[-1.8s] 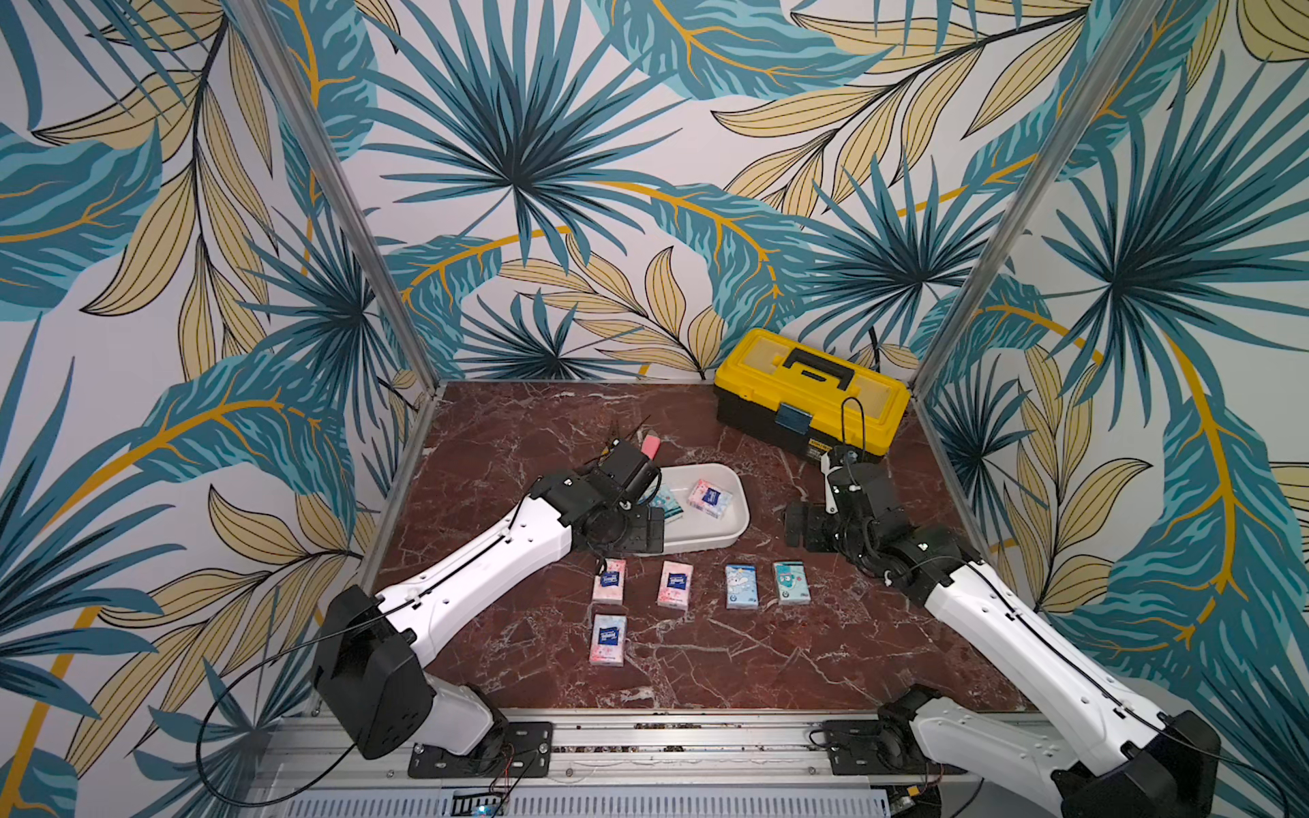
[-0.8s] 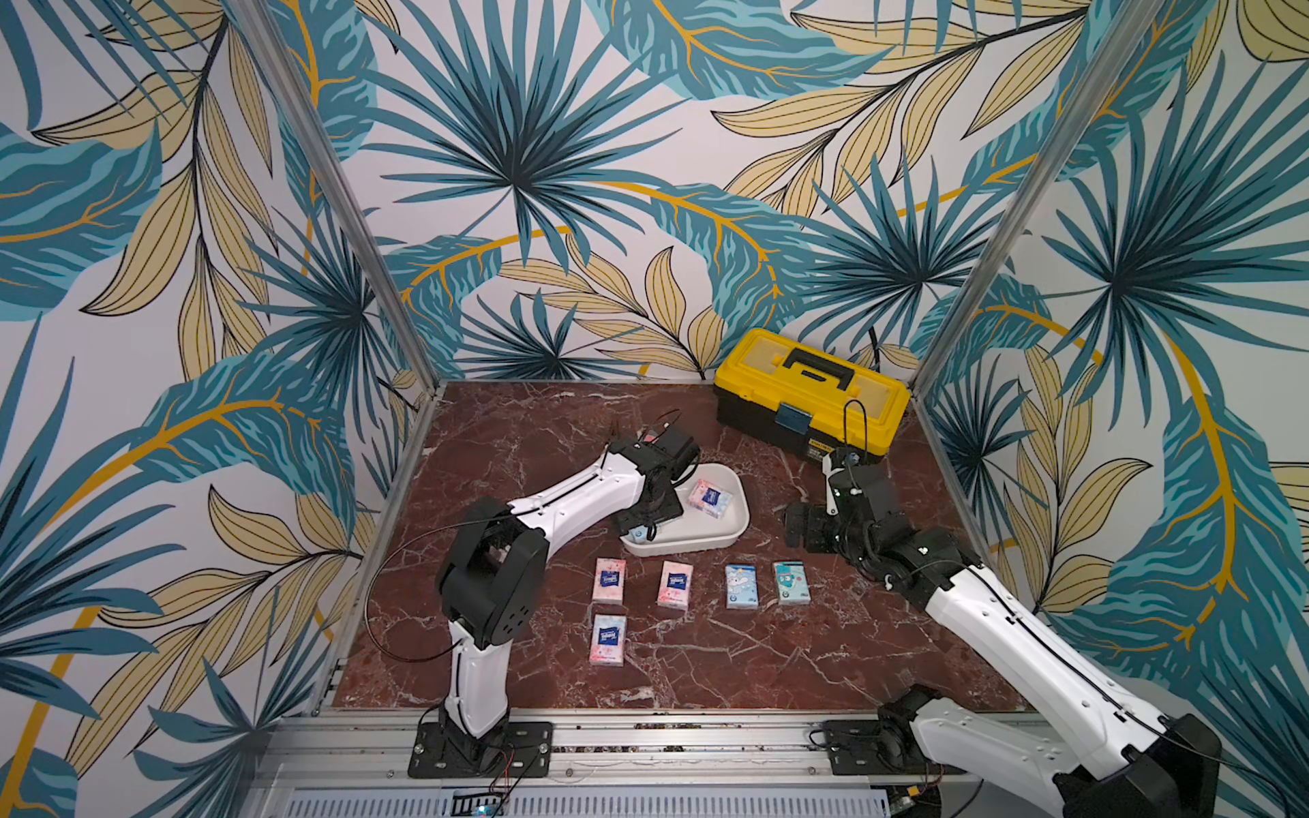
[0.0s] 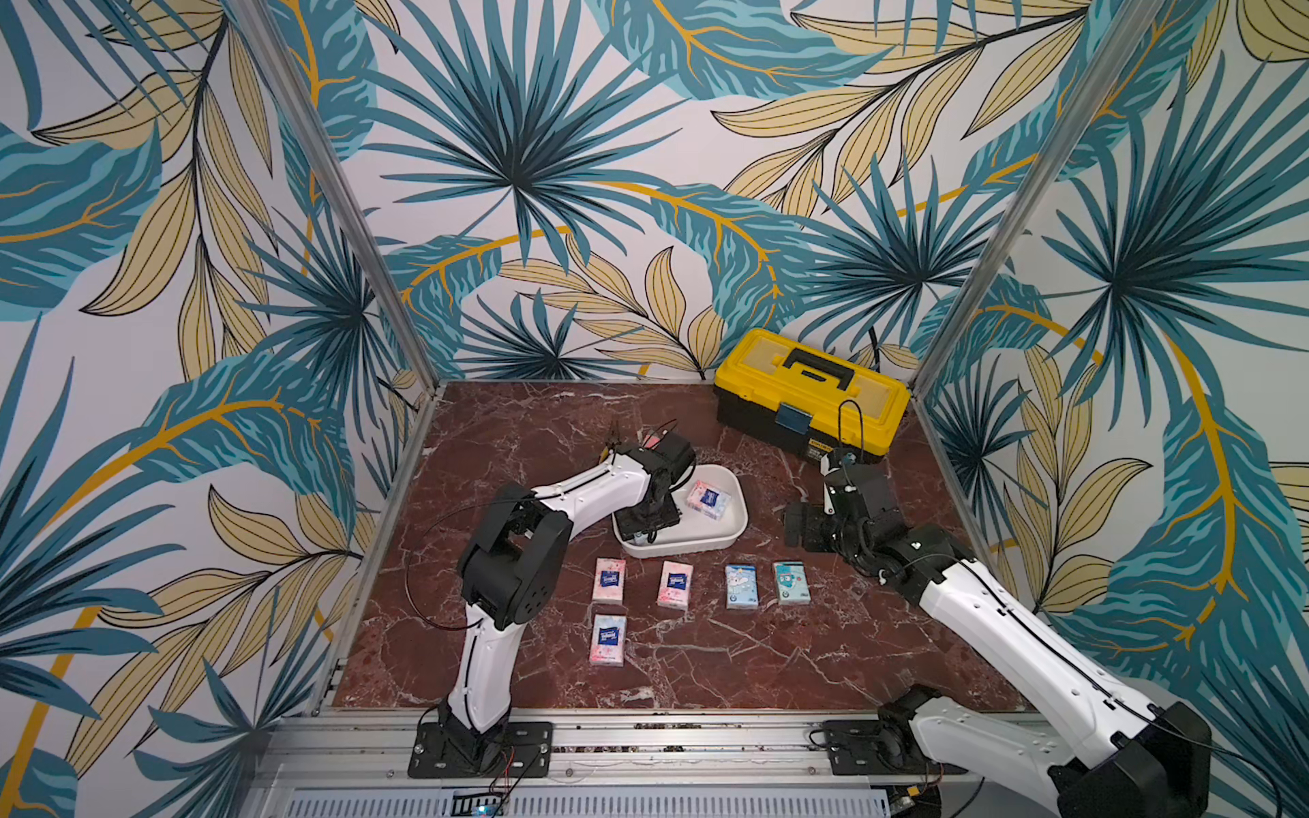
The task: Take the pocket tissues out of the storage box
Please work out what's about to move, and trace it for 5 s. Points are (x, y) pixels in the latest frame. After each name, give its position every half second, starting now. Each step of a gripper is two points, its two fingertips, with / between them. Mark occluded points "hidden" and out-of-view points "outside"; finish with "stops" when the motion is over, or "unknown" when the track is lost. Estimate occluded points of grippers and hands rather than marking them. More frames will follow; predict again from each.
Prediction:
light blue tissue pack: (640, 528) (648, 521) (648, 520) (648, 514) (649, 508) (650, 497) hidden (665, 614) (667, 637) stops
robot's left gripper: (631, 533)/(661, 523) (638, 522)/(672, 516) (633, 522)/(663, 516) (638, 519)/(665, 513) (641, 515)/(664, 512) (648, 493)/(673, 490) (653, 544)/(681, 545) (653, 623)/(682, 624) (655, 645)/(684, 646) (646, 650)/(688, 653) (635, 617)/(687, 623)
robot's right gripper: (784, 515)/(838, 517) (781, 513)/(835, 516) (779, 513)/(833, 515) (774, 506)/(827, 508) (773, 502)/(827, 505) (773, 501)/(826, 503) (774, 499)/(827, 502) (778, 502)/(832, 504) (780, 503)/(834, 506) (780, 503)/(834, 506) (768, 495)/(821, 496)

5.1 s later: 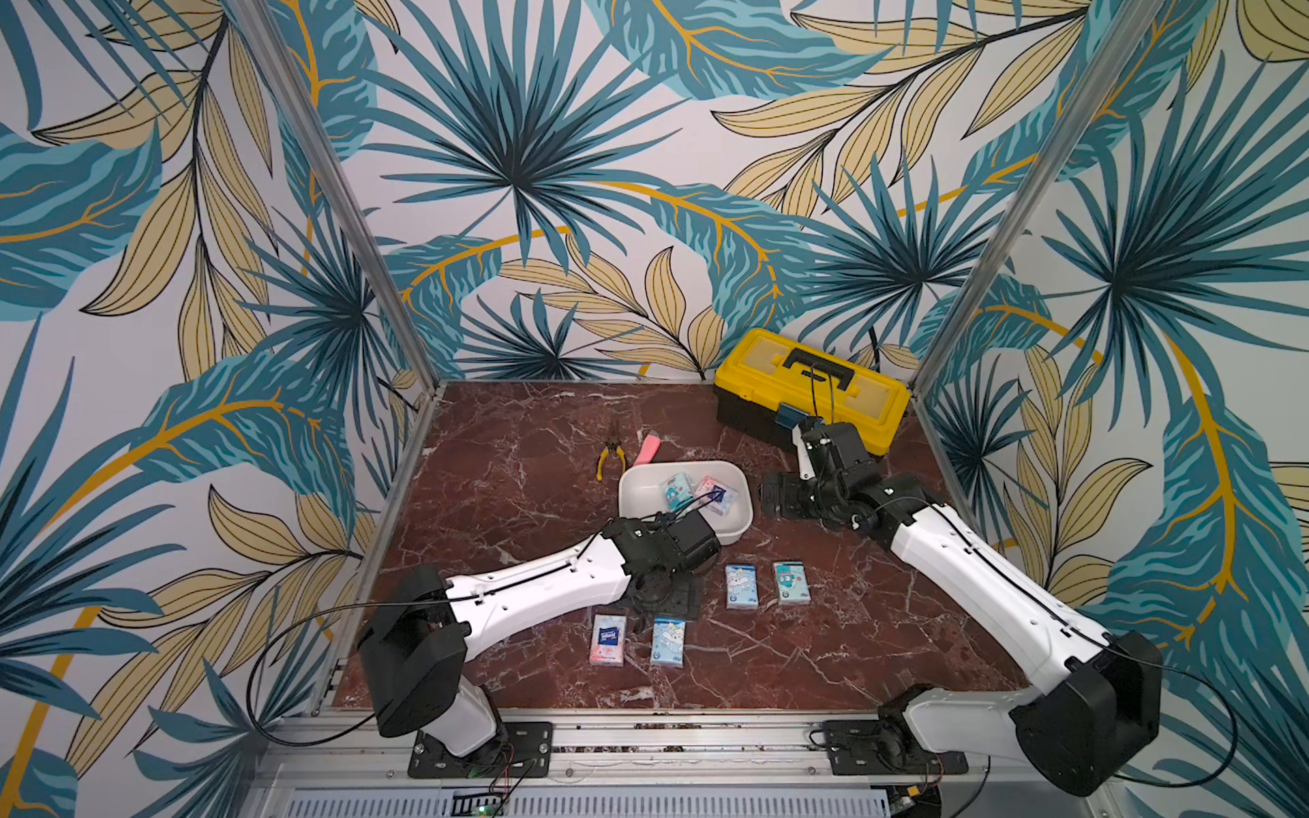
teal tissue pack: (677, 493) (677, 493) (677, 493) (677, 494) (676, 495) (679, 489) (701, 502) (737, 546) (755, 610) (753, 637) (747, 642)
robot's left gripper: (634, 598)/(688, 606) (619, 531)/(675, 530) (610, 495)/(664, 492) (614, 489)/(667, 489) (613, 490)/(666, 490) (604, 490)/(658, 489) (590, 501)/(643, 498) (585, 494)/(637, 489) stops
robot's right gripper: (758, 491)/(810, 492) (704, 487)/(745, 489) (676, 478)/(707, 482) (669, 479)/(695, 483) (673, 483)/(688, 486) (679, 483)/(687, 484) (703, 475)/(710, 478) (745, 537)/(752, 541) (762, 601)/(769, 607) (760, 629)/(767, 634) (751, 630)/(759, 636)

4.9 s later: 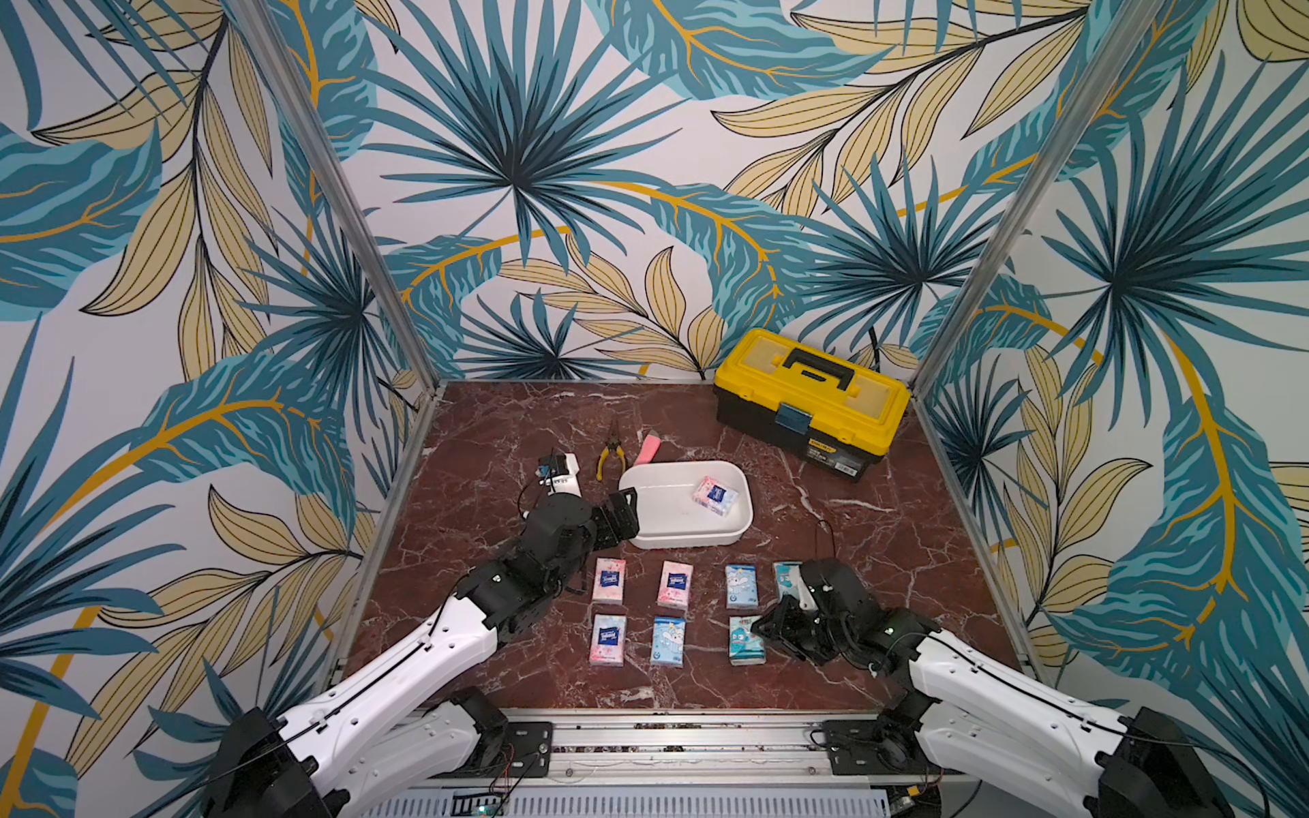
robot's left gripper: (583, 504)/(633, 492) (582, 509)/(632, 496) (579, 508)/(629, 494) (573, 505)/(623, 490) (569, 493)/(622, 482) (564, 481)/(619, 478) (571, 473)/(628, 481) stops
robot's right gripper: (752, 629)/(759, 634) (751, 634)/(762, 642) (753, 624)/(778, 638) (744, 572)/(781, 578) (707, 523)/(755, 509) (692, 497)/(735, 474) (687, 498)/(723, 475) (689, 499)/(724, 477) (693, 504)/(718, 487) (697, 503)/(717, 491) (704, 486)/(727, 478)

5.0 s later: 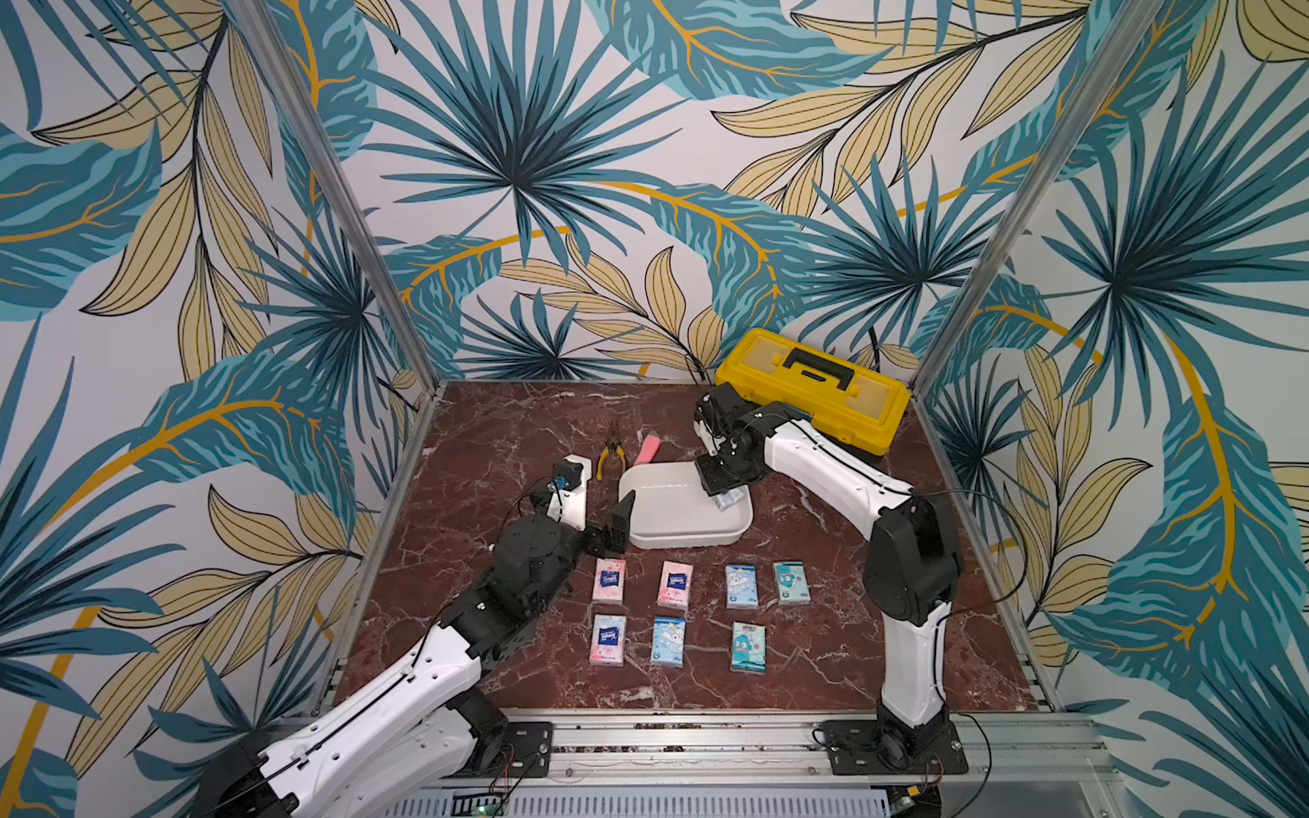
pink tissue pack: (726, 489) (766, 530) (796, 583) (811, 629) (806, 640) stops
robot's left gripper: (576, 477)/(632, 494) (582, 476)/(637, 498) (586, 472)/(641, 492) (584, 475)/(639, 492) (582, 476)/(637, 492) (581, 476)/(637, 491) (575, 474)/(632, 488) (550, 470)/(611, 476) (517, 469)/(578, 466) (499, 467)/(560, 460) (495, 477)/(555, 470)
robot's right gripper: (704, 486)/(727, 478) (743, 514)/(769, 511) (776, 571)/(804, 572) (792, 616)/(821, 619) (787, 629)/(815, 633) (785, 630)/(816, 634) (780, 625)/(820, 630) (777, 578)/(829, 582) (809, 518)/(870, 516) (853, 502)/(916, 507) (854, 500)/(911, 511)

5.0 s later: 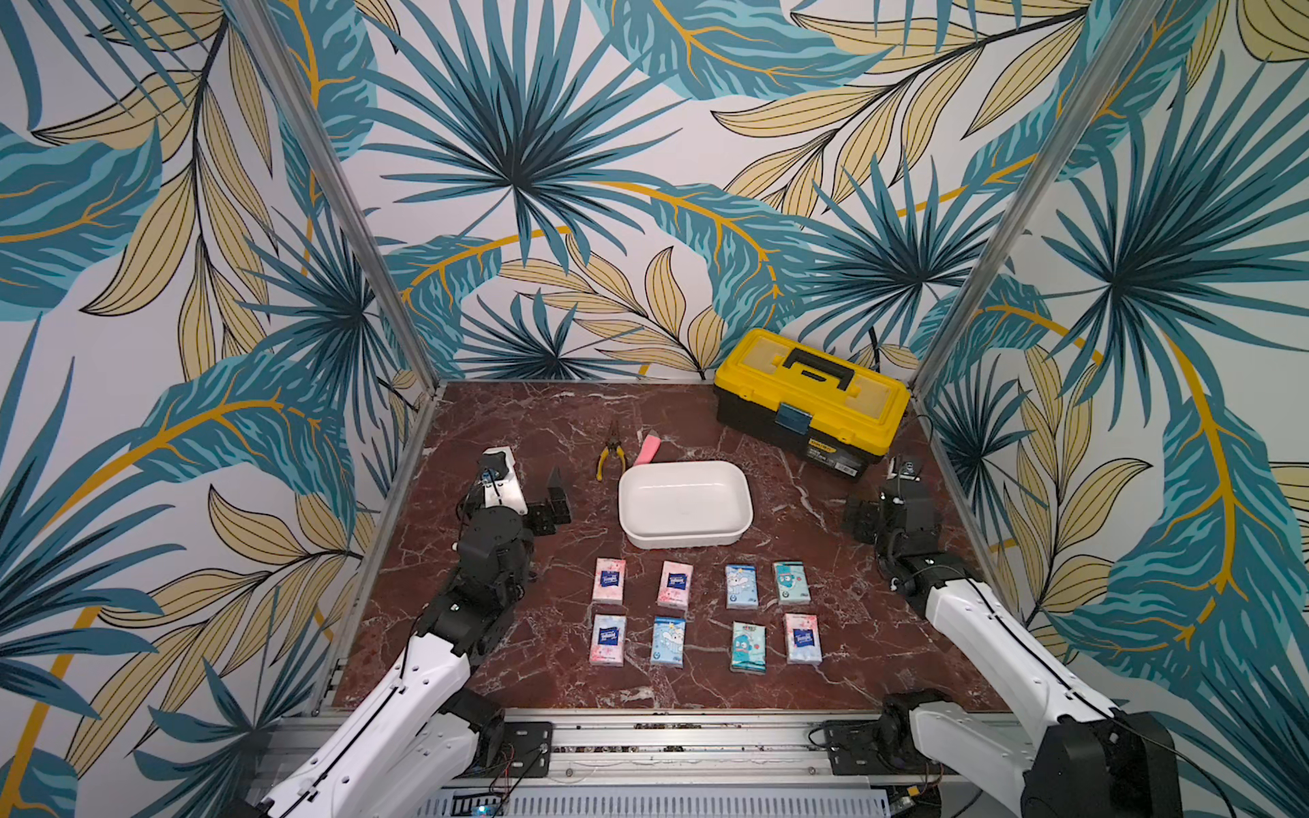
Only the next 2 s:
robot's left gripper: (495, 476)/(555, 469) (490, 486)/(550, 479) (474, 494)/(537, 484) (464, 496)/(522, 487) (475, 492)/(529, 487)
robot's right gripper: (856, 501)/(914, 512) (831, 488)/(883, 495) (817, 489)/(866, 491) stops

